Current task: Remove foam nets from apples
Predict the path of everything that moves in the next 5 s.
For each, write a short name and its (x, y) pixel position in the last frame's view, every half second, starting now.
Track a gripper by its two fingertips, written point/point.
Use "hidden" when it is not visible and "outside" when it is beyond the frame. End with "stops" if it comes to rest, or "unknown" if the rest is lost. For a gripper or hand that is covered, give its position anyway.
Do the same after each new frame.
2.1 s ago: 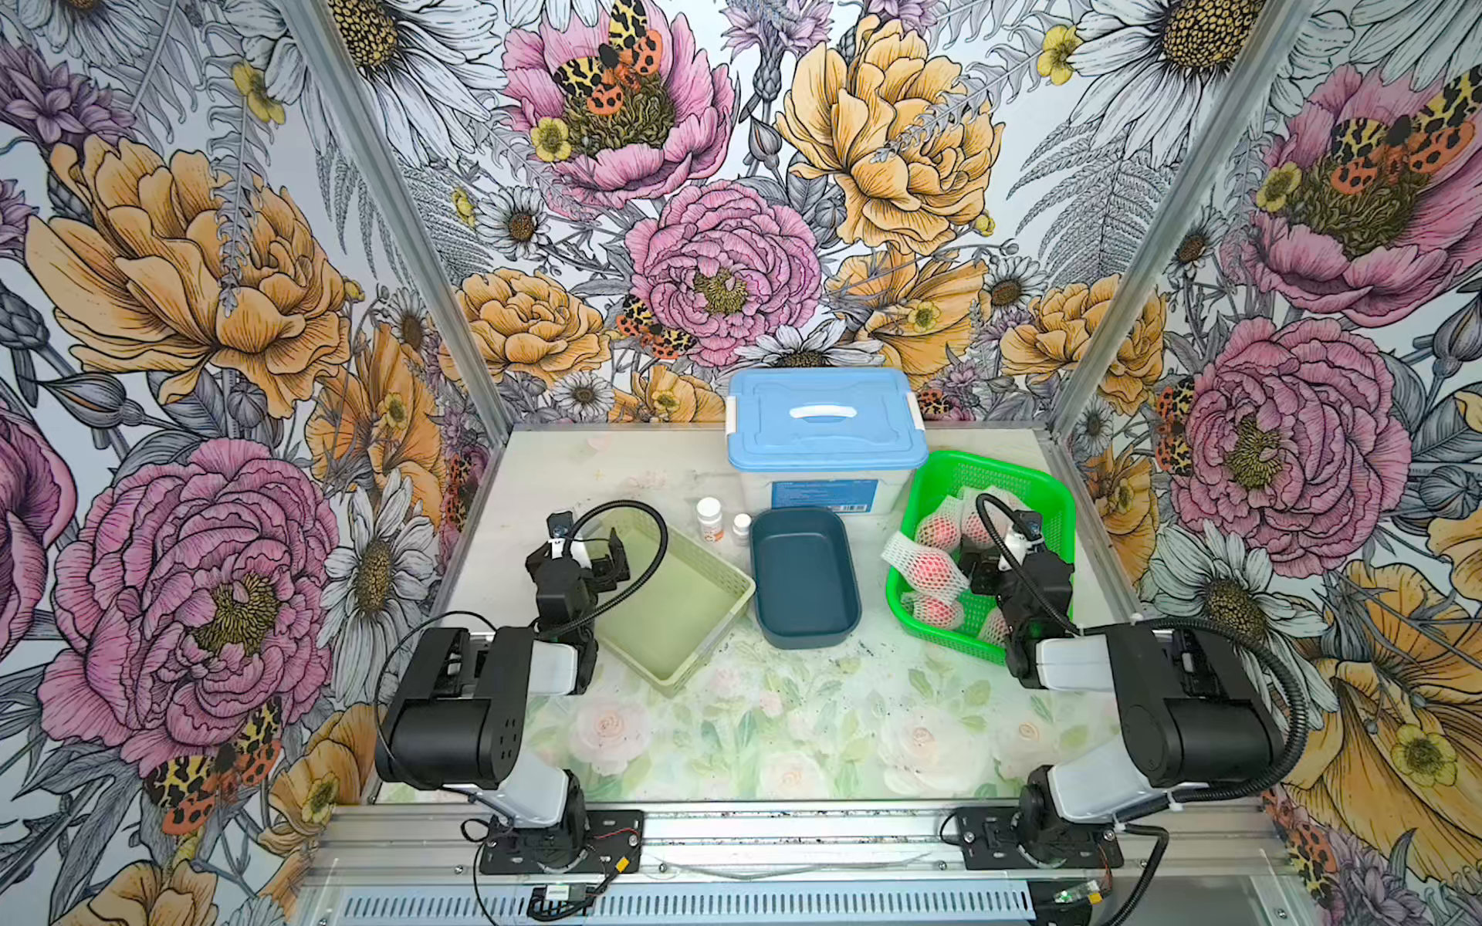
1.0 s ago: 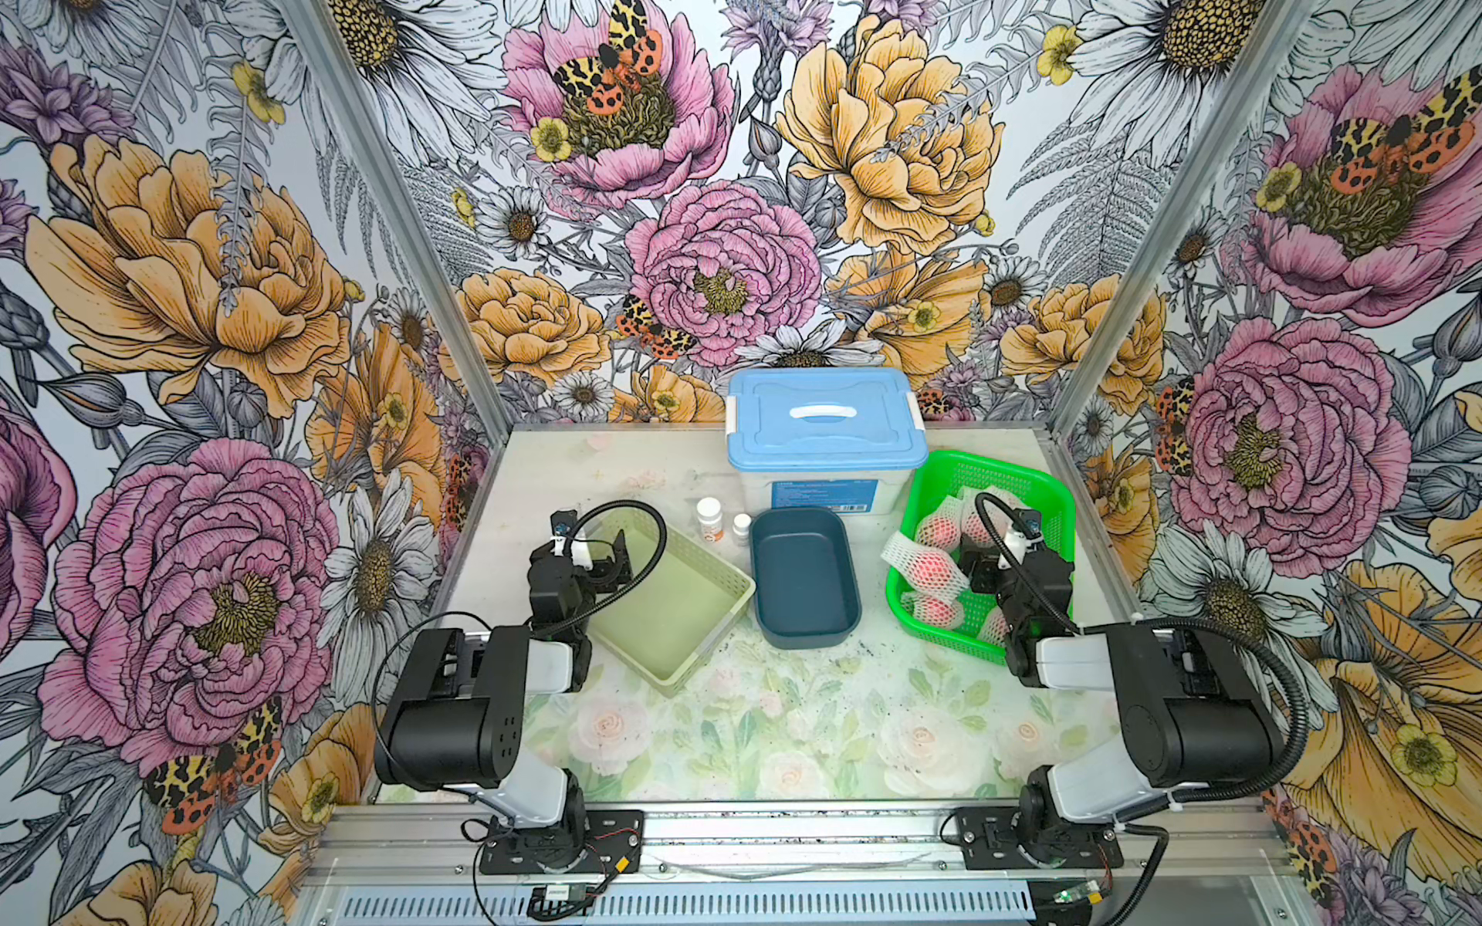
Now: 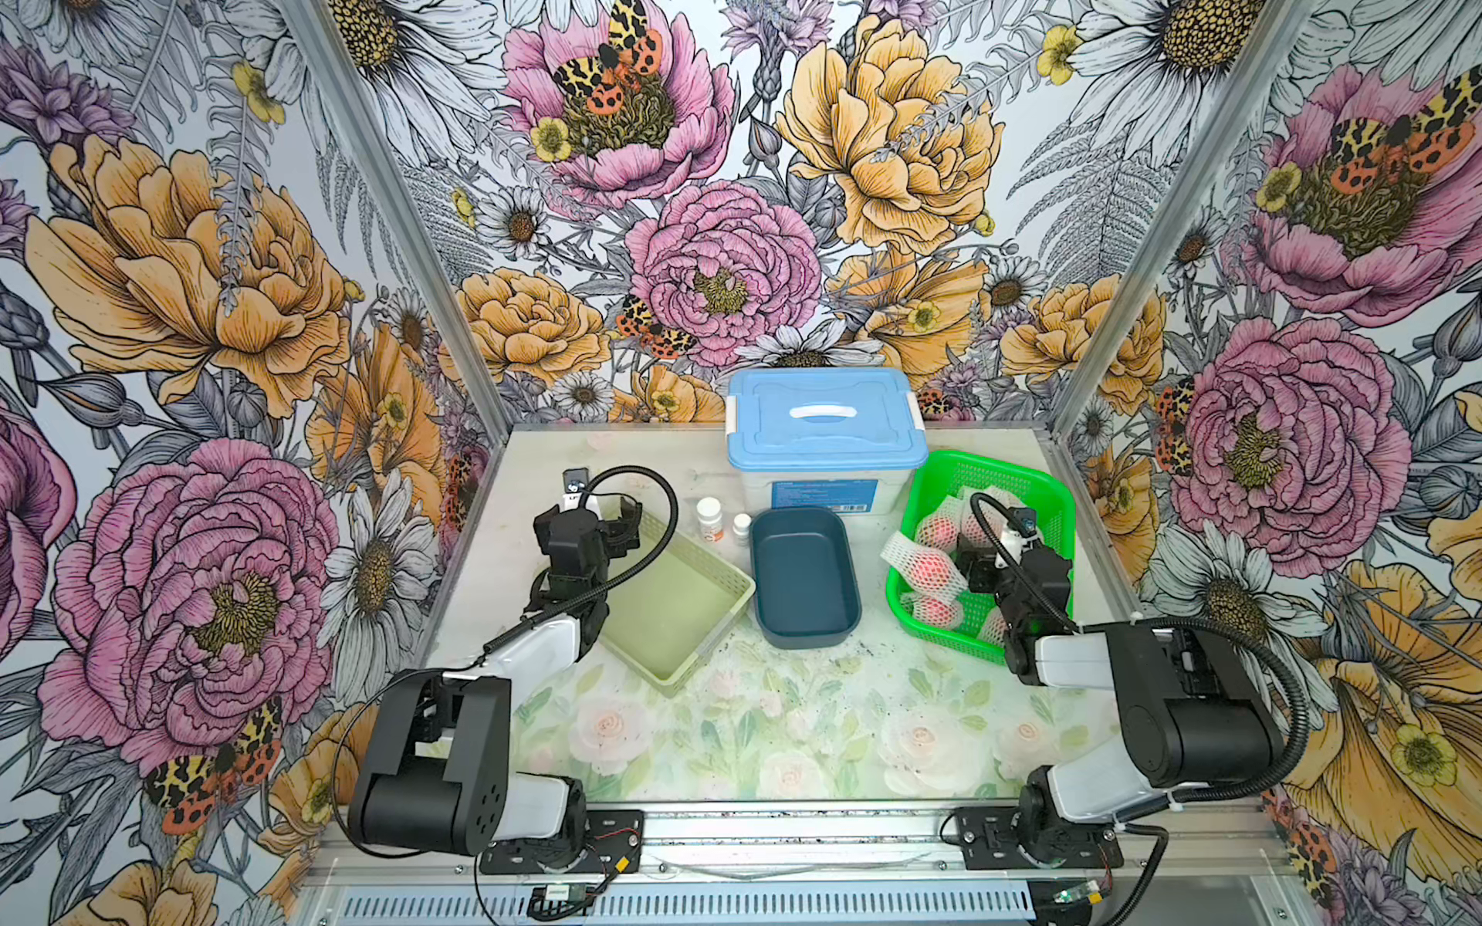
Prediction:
red apple: (929, 569) (948, 569) (959, 572) (959, 572) (959, 572) (954, 557) (930, 537) (887, 542) (845, 548) (829, 551) (823, 551)
white foam net: (922, 565) (946, 563) (961, 567) (961, 567) (961, 567) (955, 554) (930, 537) (887, 542) (845, 548) (829, 552) (821, 555)
robot's left gripper: (561, 507)/(622, 501) (601, 489)/(665, 481) (617, 496)/(684, 493) (626, 497)/(693, 496) (641, 495)/(706, 495) (662, 493)/(725, 498) (764, 498)/(816, 530) (833, 508)/(875, 557) (834, 532)/(864, 576) (828, 533)/(861, 583) (832, 542)/(851, 570)
robot's right gripper: (960, 536)/(1017, 538) (985, 510)/(1047, 519) (976, 500)/(1035, 510) (954, 530)/(1005, 541) (957, 547)/(985, 553) (969, 544)/(970, 545) (947, 493)/(948, 493) (884, 518)/(884, 518) (858, 537)/(858, 537) (838, 543)/(838, 543) (831, 546)/(831, 546)

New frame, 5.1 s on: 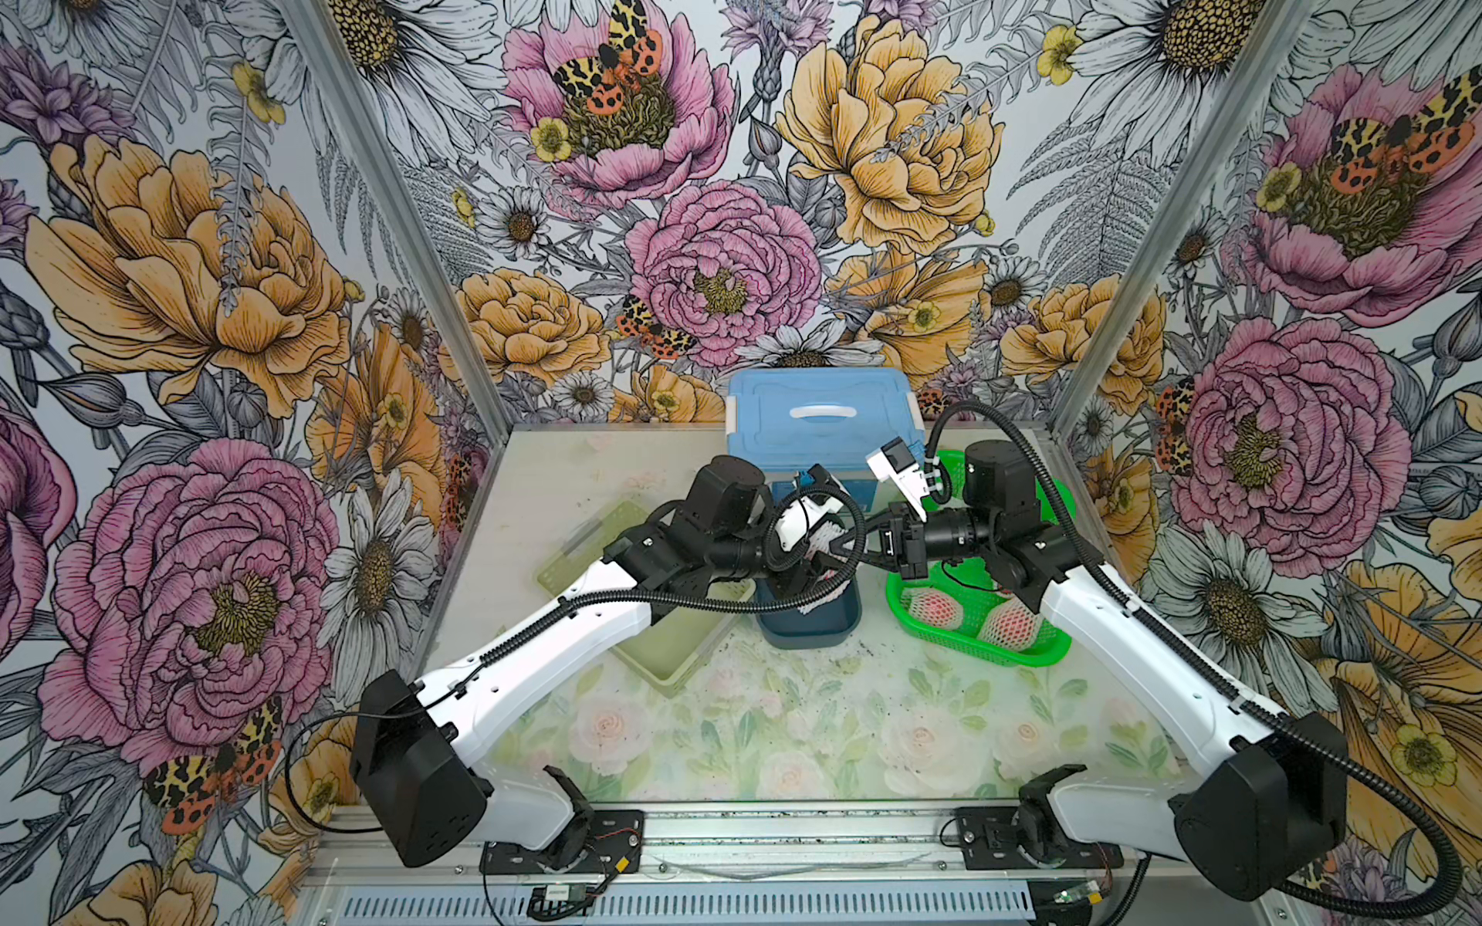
red apple: (822, 551) (819, 545) (816, 535) (809, 552) (804, 546) (799, 540) (794, 533) (790, 527) (787, 521) (793, 531) (807, 549)
white foam net: (820, 556) (820, 546) (817, 530) (807, 547) (803, 538) (798, 529) (791, 521) (781, 514) (771, 507) (776, 524) (792, 551)
robot's left gripper: (831, 542)/(851, 572) (812, 525)/(848, 573) (808, 512)/(842, 555) (820, 518)/(845, 554) (825, 524)/(842, 550) (806, 507)/(825, 527) (773, 476)/(783, 485) (782, 477)/(781, 484) (785, 482)/(787, 493) (759, 472)/(782, 498) (770, 495)/(794, 528)
robot's right gripper: (830, 547)/(830, 546) (831, 528)/(831, 527) (833, 513)/(833, 513) (824, 526)/(824, 525) (820, 530)/(825, 521) (848, 528)/(858, 511) (800, 576)/(821, 541) (780, 556)/(799, 532) (791, 538)/(791, 538) (817, 537)/(817, 536) (834, 555)/(835, 554)

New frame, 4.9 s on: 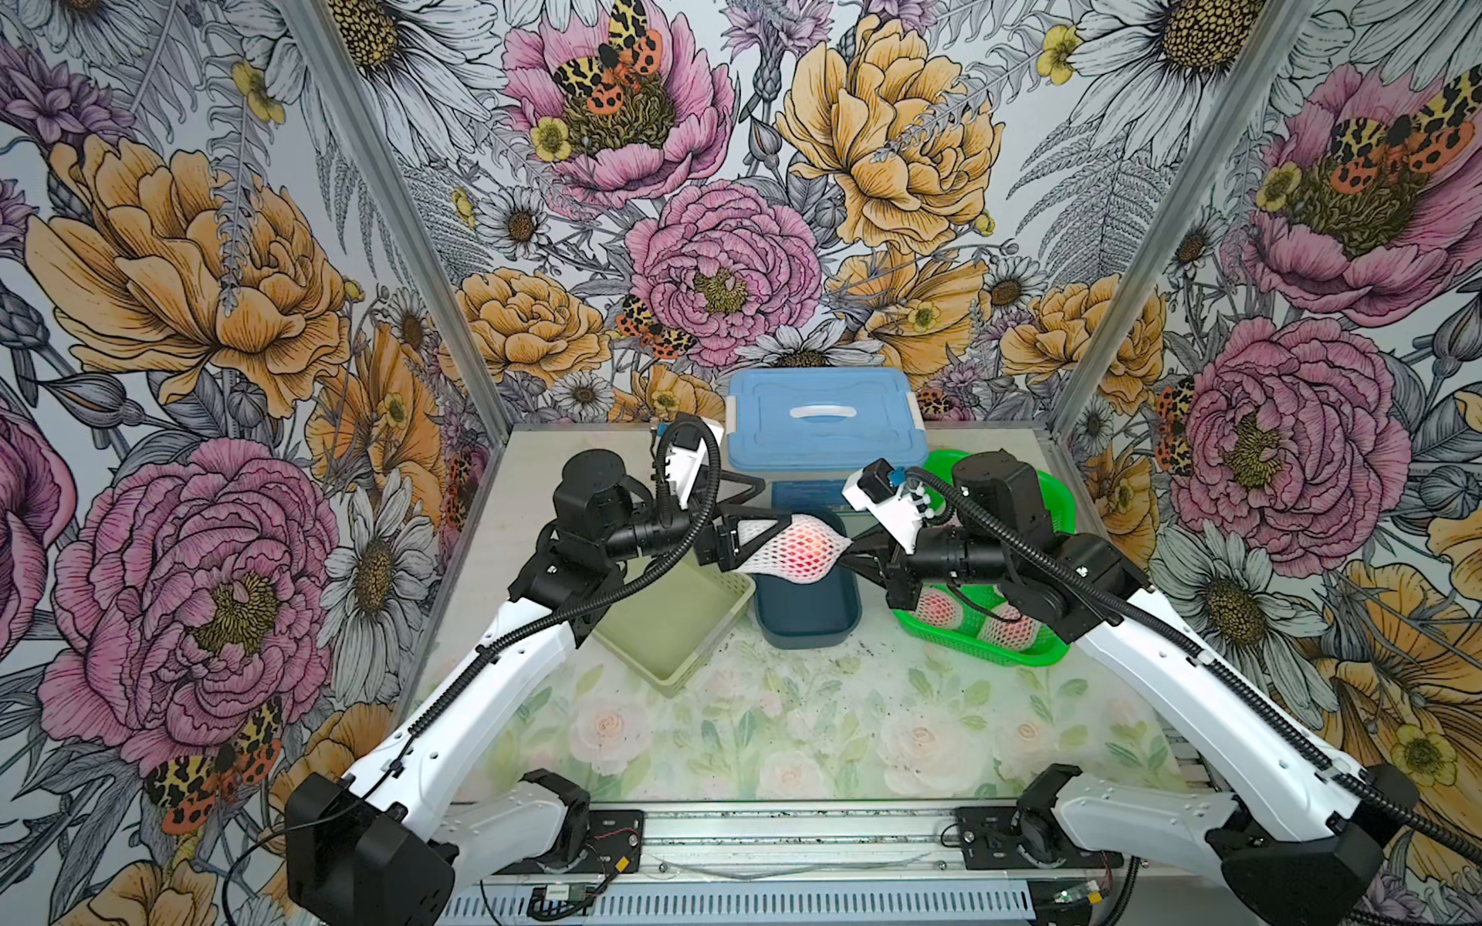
robot's left gripper: (765, 486)/(790, 519) (772, 519)/(794, 551) (788, 533)/(803, 566) (790, 549)/(803, 582) (799, 561)/(805, 580) (802, 572)/(811, 602) (811, 578)/(818, 599) (809, 586)/(815, 599) (789, 561)/(807, 593) (789, 561)/(796, 575) (796, 569)/(796, 570)
robot's right gripper: (831, 556)/(831, 555) (845, 545)/(845, 544) (843, 541)/(844, 540) (841, 540)/(841, 539) (837, 542)/(837, 541) (842, 530)/(842, 528) (833, 539)/(834, 538) (837, 534)/(837, 533) (839, 532)/(839, 531) (839, 532)/(840, 531) (857, 542)/(886, 486)

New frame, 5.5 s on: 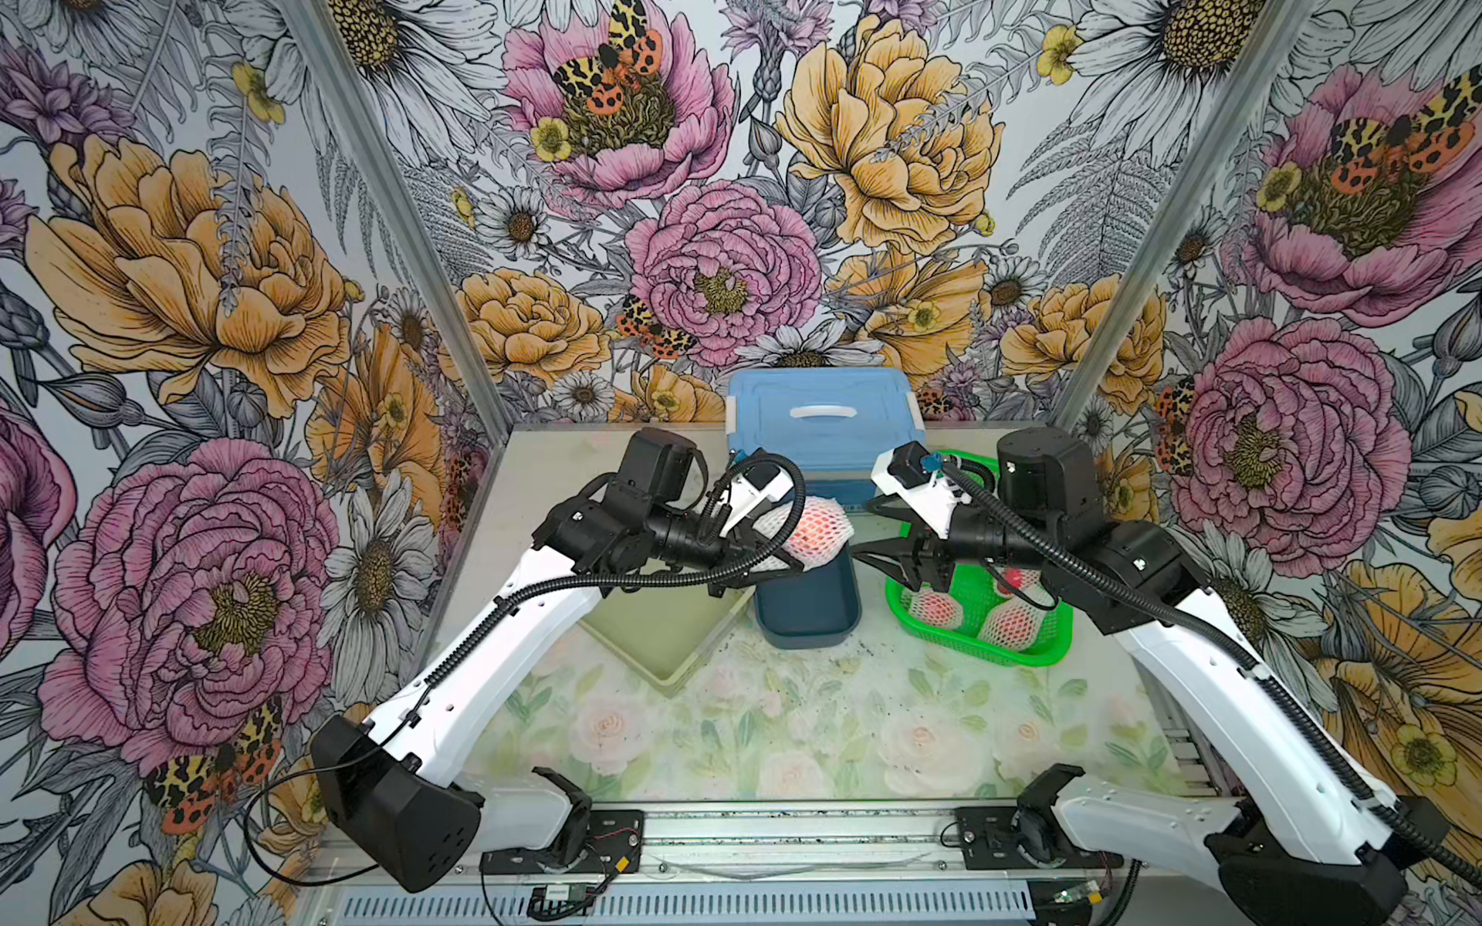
robot's left gripper: (801, 568)/(801, 570) (802, 568)/(806, 578) (789, 546)/(806, 590) (814, 539)/(827, 583) (818, 547)/(832, 593) (825, 559)/(832, 579) (826, 568)/(826, 570) (823, 572)/(824, 573) (823, 581)/(823, 583) stops
robot's right gripper: (849, 549)/(865, 508) (837, 537)/(838, 536) (846, 533)/(847, 532) (847, 538)/(847, 537) (847, 539)/(847, 538) (847, 538)/(847, 537) (845, 553)/(851, 516) (870, 524)/(887, 485) (853, 540)/(866, 499) (838, 565)/(849, 518) (826, 563)/(840, 517)

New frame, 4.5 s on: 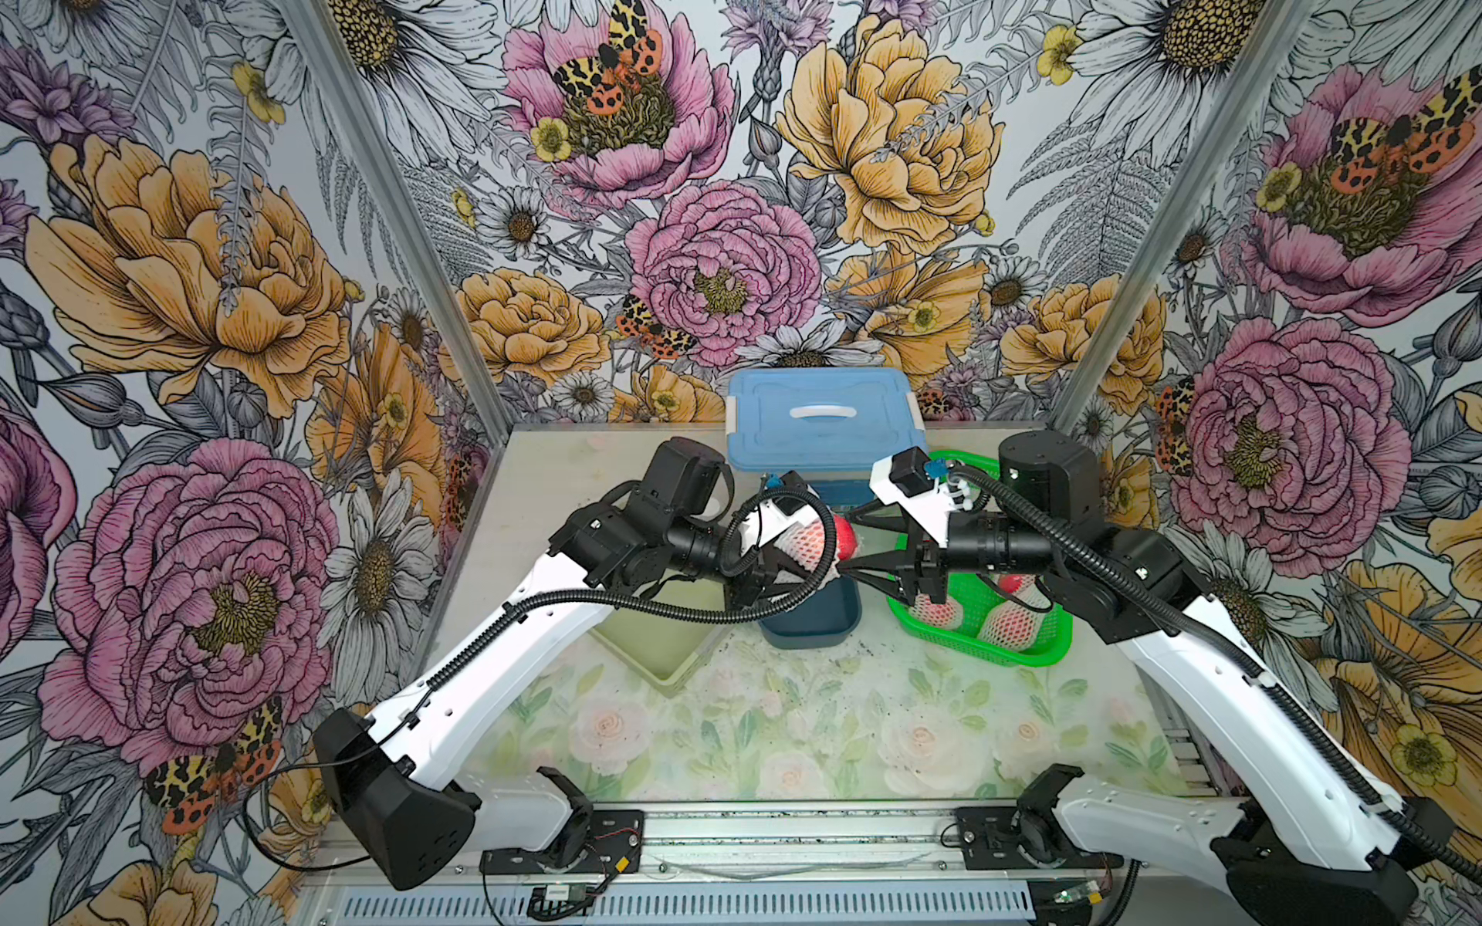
red apple: (827, 542) (825, 540) (823, 535) (824, 532) (824, 532) (822, 532) (827, 530) (853, 518) (889, 501) (871, 479) (718, 549)
white foam net: (804, 546) (800, 545) (801, 546) (804, 549) (801, 549) (797, 551) (797, 551) (804, 548) (819, 544) (739, 488) (581, 472)
robot's left gripper: (817, 582)/(817, 584) (819, 584)/(820, 585) (820, 585)/(820, 587) (821, 585)/(821, 587) (819, 586)/(820, 588) (819, 586)/(820, 588) (818, 585)/(818, 586) (819, 582)/(820, 584) (821, 578)/(821, 579) (753, 525)/(754, 526) (616, 487)/(618, 487)
robot's right gripper: (838, 565)/(849, 518) (826, 563)/(840, 517) (827, 547)/(838, 515) (857, 533)/(870, 502) (831, 545)/(849, 499) (806, 556)/(822, 505) (809, 549)/(824, 507) (839, 534)/(856, 494) (875, 513)/(897, 474) (851, 485)/(877, 456) (704, 551)/(724, 528)

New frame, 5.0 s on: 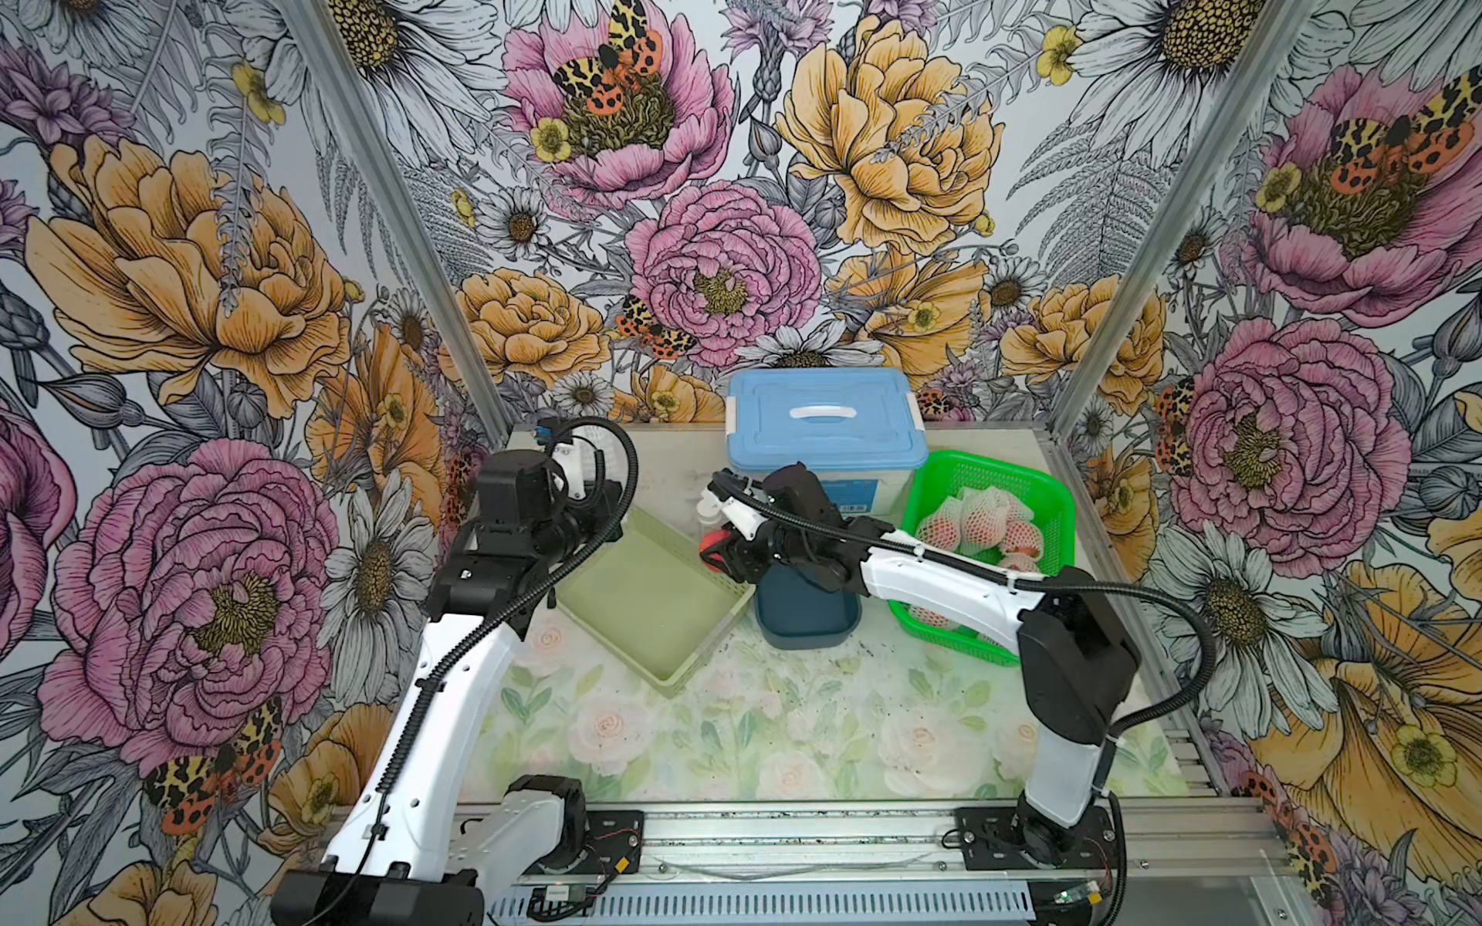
red apple: (718, 549) (637, 574) (634, 593) (627, 597) (623, 616) hidden hidden (609, 611) hidden hidden hidden
white foam net: (581, 472) (551, 472) (551, 472) (614, 465) (757, 493) (807, 555) (816, 582) stops
robot's left gripper: (616, 487)/(618, 487) (589, 488)/(591, 488) (594, 489)/(596, 489) (648, 498)/(650, 498) (773, 525)/(775, 525) (835, 562)/(837, 562) (823, 586)/(831, 584) (802, 591)/(851, 582) (805, 573)/(857, 567) (806, 563)/(850, 564) (784, 560)/(827, 562)
robot's right gripper: (704, 551)/(724, 528) (624, 573)/(646, 552) (617, 585)/(653, 551) (694, 526)/(733, 499) (841, 494)/(891, 477) (923, 514)/(976, 514) (951, 524)/(1007, 536) (977, 516)/(1031, 536) (975, 490)/(1022, 506) (863, 515)/(898, 515) (833, 537)/(835, 537)

